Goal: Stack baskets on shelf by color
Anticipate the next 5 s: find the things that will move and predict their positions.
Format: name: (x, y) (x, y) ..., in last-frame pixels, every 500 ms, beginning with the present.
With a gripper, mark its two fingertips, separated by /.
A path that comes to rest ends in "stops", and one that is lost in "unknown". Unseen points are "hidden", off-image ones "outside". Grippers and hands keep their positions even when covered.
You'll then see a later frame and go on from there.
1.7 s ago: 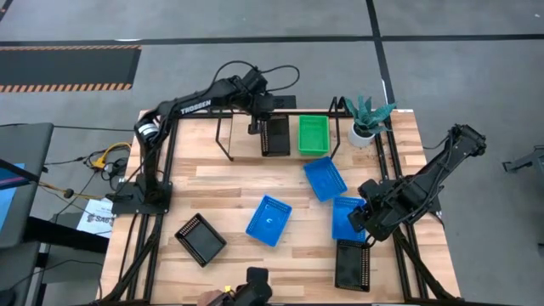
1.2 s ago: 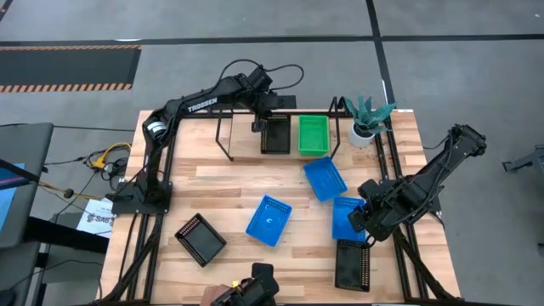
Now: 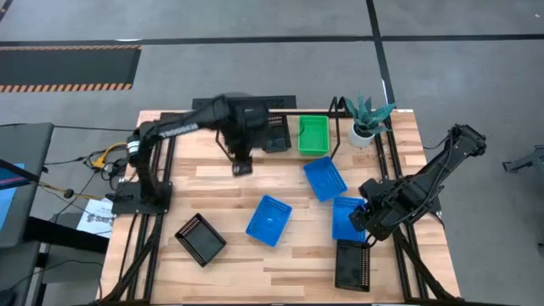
black plastic basket: (201, 240) (201, 240) (201, 240) (200, 239) (205, 237) (236, 197) (255, 135) (267, 117) (265, 126) (270, 132) (273, 134)
robot's left gripper: (247, 159)/(247, 167) (213, 200)/(218, 208) (190, 208)/(198, 218) (187, 216)/(196, 224) (196, 222)/(196, 222) (231, 188)/(231, 188) (251, 109)/(251, 109) (270, 95)/(270, 95) (269, 107)/(269, 107) (274, 111)/(274, 114) (266, 98)/(267, 104)

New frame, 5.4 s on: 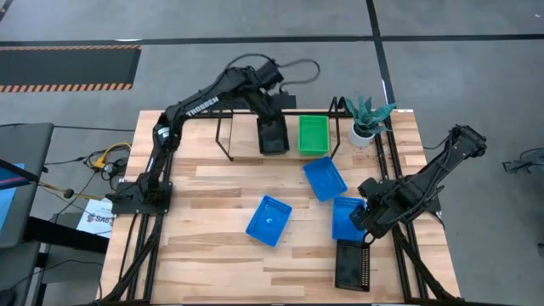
black plastic basket: (353, 265) (353, 265) (310, 259) (280, 247) (275, 244) (275, 244) (275, 244) (270, 241) (267, 188) (264, 136) (267, 124)
blue plastic basket: (269, 220) (269, 220) (269, 220) (250, 213) (246, 211) stops
blue plastic basket: (348, 219) (348, 219) (352, 217) (358, 212) stops
robot's left gripper: (287, 132)/(287, 136) (276, 184)/(275, 189) (244, 186)/(242, 194) (231, 170)/(231, 178) (245, 191)/(246, 198) (273, 206)/(274, 222) (271, 215)/(271, 229) (271, 219)/(271, 220) (277, 200)/(277, 200) (262, 110)/(262, 110) (264, 104)/(264, 104)
robot's right gripper: (356, 213)/(367, 205) (383, 254)/(395, 245) (339, 269)/(349, 260) (275, 211)/(285, 204) (302, 216)/(313, 206) (334, 250)/(348, 244) (335, 260)/(348, 254) (335, 261)/(349, 255) (337, 261)/(350, 255) (335, 256)/(349, 251) (332, 253)/(346, 248)

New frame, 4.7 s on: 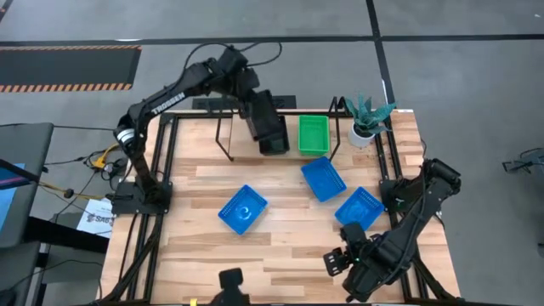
black plastic basket: (273, 135) (273, 135) (273, 135) (273, 135) (273, 135) (274, 135) (280, 134) stops
black plastic basket: (273, 134) (273, 134) (273, 134) (273, 134) (273, 134) (274, 134) (280, 134) stops
black plastic basket: (263, 116) (269, 130) (270, 133) (272, 134) (272, 134) (273, 134) (280, 133) stops
blue plastic basket: (242, 210) (242, 210) (242, 210) (242, 210) (242, 210) (242, 210) (242, 210) (242, 210) (242, 210) (242, 210) (246, 193)
robot's left gripper: (258, 98)/(258, 98) (266, 109)/(266, 109) (267, 111)/(267, 112) (266, 105)/(267, 113) (247, 120)/(248, 121) (256, 135)/(256, 135) (266, 131)/(266, 131) (252, 165)/(252, 169) (261, 184)/(254, 196) (256, 189)/(251, 198) (254, 194)/(254, 194)

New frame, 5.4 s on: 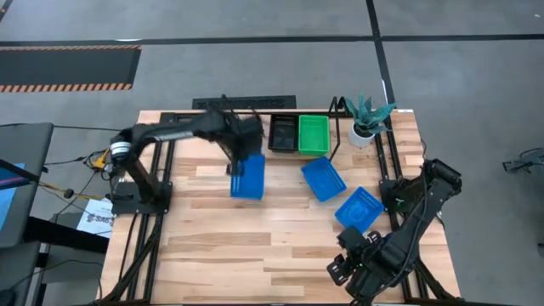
blue plastic basket: (247, 176) (246, 146) (248, 134) stops
blue plastic basket: (323, 178) (323, 178) (323, 178) (323, 178) (323, 178) (323, 178) (323, 178) (323, 178) (324, 178) (313, 184) (293, 201)
robot's left gripper: (247, 156)/(247, 156) (240, 117)/(240, 117) (245, 117)/(245, 117) (248, 111)/(247, 114) (252, 105)/(253, 115) (304, 152)/(303, 163) (317, 175)/(317, 175) (293, 196)/(293, 196) (324, 176)/(324, 176) (310, 185)/(310, 185) (268, 214)/(268, 214)
robot's right gripper: (336, 259)/(348, 250) (330, 254)/(342, 245) (331, 255)/(343, 246) (333, 257)/(345, 248) (334, 258)/(346, 248) (334, 262)/(346, 253) (344, 275)/(357, 268) stops

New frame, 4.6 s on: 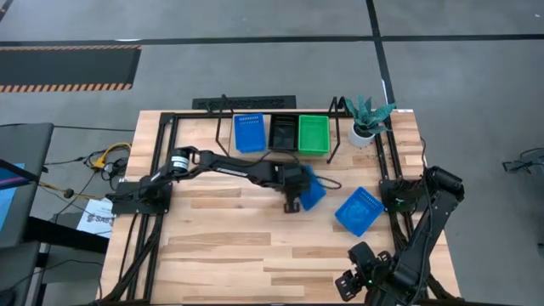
blue plastic basket: (307, 187) (289, 204) (288, 204) (288, 204) (288, 204) (281, 219) (265, 142) (242, 110) (236, 121) (238, 128) (246, 133)
robot's left gripper: (302, 191)/(302, 191) (270, 212)/(270, 212) (251, 175)/(255, 182) (262, 188)/(270, 200) (272, 190)/(276, 197) (277, 199)/(277, 199) (260, 121)/(260, 121) (232, 89)/(232, 89) (233, 106)/(233, 106) (236, 108)/(236, 108) (239, 106)/(238, 111)
robot's right gripper: (344, 277)/(357, 270) (342, 275)/(355, 268) (342, 274)/(355, 266) (341, 269)/(354, 260) (340, 269)/(353, 261) (341, 266)/(354, 258) (338, 260)/(351, 252) stops

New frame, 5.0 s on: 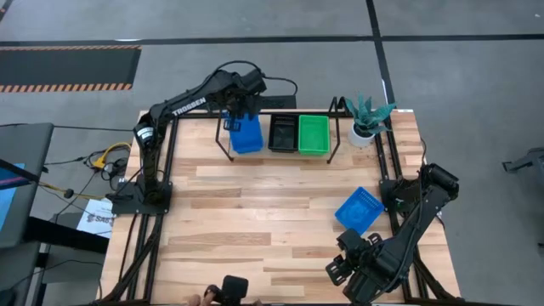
blue plastic basket: (360, 211) (360, 211) (342, 218) (325, 224) (308, 231) (308, 231) (305, 230) (293, 224) (281, 219) (275, 216) (275, 216)
robot's left gripper: (239, 106)/(238, 111) (251, 105)/(252, 113) (280, 155)/(279, 160) (266, 179)/(265, 186) (251, 165)/(251, 173) (261, 155)/(265, 163) (300, 186)/(302, 202) (284, 195)/(284, 210) (273, 173)/(275, 190) (263, 179)/(268, 193) (265, 183)/(268, 196)
robot's right gripper: (337, 259)/(350, 250) (338, 260)/(351, 251) (352, 234)/(367, 231) (330, 222)/(341, 219) (276, 228)/(282, 221) (329, 241)/(338, 235) (363, 272)/(373, 270) (333, 246)/(341, 243) (291, 208)/(297, 202) (322, 226)/(329, 220) (341, 244)/(350, 240)

